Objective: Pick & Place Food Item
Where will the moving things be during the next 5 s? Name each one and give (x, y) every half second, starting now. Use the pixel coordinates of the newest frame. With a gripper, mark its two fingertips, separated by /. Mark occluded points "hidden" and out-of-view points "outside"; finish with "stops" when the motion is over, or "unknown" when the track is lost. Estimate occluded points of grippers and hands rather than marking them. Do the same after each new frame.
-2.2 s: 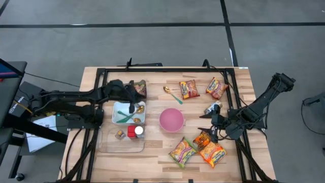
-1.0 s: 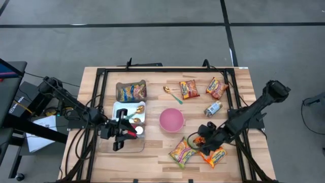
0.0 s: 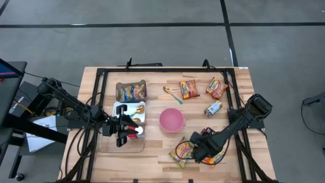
orange-brown snack packet: hidden hidden hidden (186, 161) (176, 169) (174, 171) (174, 170) (172, 168) (169, 161) (164, 148) (159, 135)
robot's left gripper: (138, 128)/(138, 133) (139, 128)/(138, 133) (140, 129)/(140, 134) (150, 136)/(148, 141) (166, 153)/(163, 157) (168, 158)/(164, 162) (167, 160)/(163, 163) (166, 160)/(164, 163) (165, 161)/(165, 161) (170, 152)/(170, 152) (157, 134)/(157, 134)
robot's right gripper: (196, 146)/(201, 139) (197, 142)/(197, 141) (195, 150)/(195, 150) (191, 169)/(191, 169) outside (184, 182)/(184, 182) (181, 179)/(181, 179) (180, 177)/(180, 177) (179, 176)/(179, 175) (184, 179)/(184, 168) (187, 180)/(187, 167)

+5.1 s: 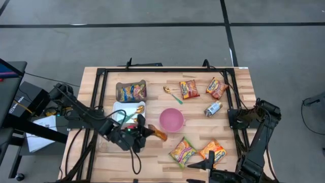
orange-brown snack packet: (157, 133) (147, 123) (136, 123) (118, 130) hidden hidden hidden hidden hidden hidden hidden
robot's left gripper: (155, 131)/(155, 131) (145, 122)/(145, 122) (132, 122)/(132, 122) (116, 127)/(116, 127) (107, 127)/(107, 127) (107, 131)/(107, 131) (109, 127)/(109, 129) (108, 123)/(109, 130) (121, 130)/(120, 136) (145, 138)/(141, 146) (161, 136)/(159, 144)
robot's right gripper: (187, 180)/(188, 166) (188, 181)/(189, 167) (188, 181)/(189, 167) (187, 179)/(187, 166) (186, 177)/(187, 164) (186, 177)/(187, 164) (186, 176)/(187, 163) (186, 176)/(187, 163) (186, 174)/(187, 162) (193, 167)/(193, 156) (201, 147)/(205, 138)

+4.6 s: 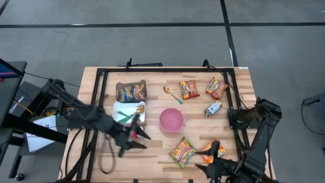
green noodle packet: (183, 152) (183, 152) (183, 152) (183, 152) (183, 152) (184, 153) (181, 151) (181, 152) (184, 151) (182, 141) (183, 134)
robot's left gripper: (151, 139)/(148, 147) (161, 136)/(159, 143) (158, 137)/(156, 144) (158, 138)/(156, 144) (158, 138)/(156, 144) (158, 138)/(156, 144) (158, 144)/(155, 150) (165, 145)/(162, 151) (171, 143)/(168, 152) (175, 132)/(174, 141) (175, 127)/(175, 137)
robot's right gripper: (194, 163)/(195, 152) (200, 149)/(203, 140) (189, 163)/(187, 153) (192, 157)/(192, 148) (196, 156)/(197, 147) (195, 152)/(195, 152) (194, 152)/(194, 152) (191, 151)/(191, 151) (185, 141)/(185, 141) (185, 131)/(185, 131) (188, 123)/(188, 123)

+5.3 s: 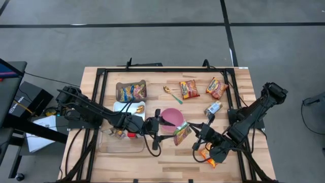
green noodle packet: (182, 133) (180, 131) (177, 129) (166, 115) (149, 94) (141, 89) stops
robot's left gripper: (175, 125)/(175, 135) (179, 126)/(179, 132) (177, 127)/(177, 127) (167, 108)/(167, 108) (146, 87)/(146, 87) (139, 81)/(139, 81) (132, 81)/(132, 81) (131, 85)/(131, 85) (131, 78)/(133, 80) (136, 83)/(137, 85) (141, 89)/(141, 89)
robot's right gripper: (188, 123)/(188, 123) (188, 122)/(188, 122) (190, 126)/(190, 126) (192, 134)/(195, 125) stops

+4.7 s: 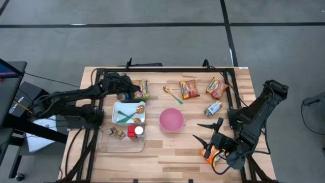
robot's left gripper: (140, 87)/(140, 88) (142, 90)/(142, 90) (140, 92)/(140, 92) (140, 93)/(140, 93) (141, 92)/(141, 92) (140, 95)/(140, 95) (141, 89)/(141, 89) (142, 90)/(142, 90) (143, 87)/(144, 88) (135, 126)/(133, 130) (126, 138)/(125, 145)
robot's right gripper: (193, 134)/(197, 125) (193, 134)/(197, 125) (193, 135)/(197, 125) (193, 135)/(197, 125) (193, 135)/(197, 125) (193, 135)/(197, 125) (193, 135)/(197, 125) (193, 136)/(197, 125) (193, 136)/(197, 126) (202, 151)/(203, 141) (214, 159)/(218, 151)

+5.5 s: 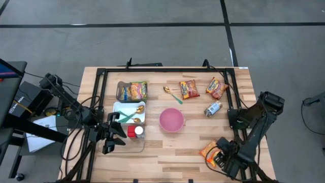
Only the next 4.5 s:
orange noodle packet: (214, 154) (212, 153) (203, 157) (199, 156) (199, 156) (199, 155) (199, 155) (201, 157) stops
robot's left gripper: (126, 138)/(125, 145) (126, 138)/(125, 145) (127, 137)/(125, 144) (131, 133)/(130, 139) (131, 133)/(130, 139) (131, 133)/(130, 140) (131, 133)/(130, 140) (131, 133)/(130, 140) (134, 134)/(133, 140) (159, 132)/(159, 138)
robot's right gripper: (221, 154)/(226, 148) (217, 153)/(223, 149) (202, 155)/(207, 150) (198, 161)/(201, 155) (206, 179)/(207, 170) (208, 172)/(211, 163) (207, 169)/(210, 160) (208, 165)/(209, 162) (208, 162)/(208, 162) (199, 148)/(199, 148)

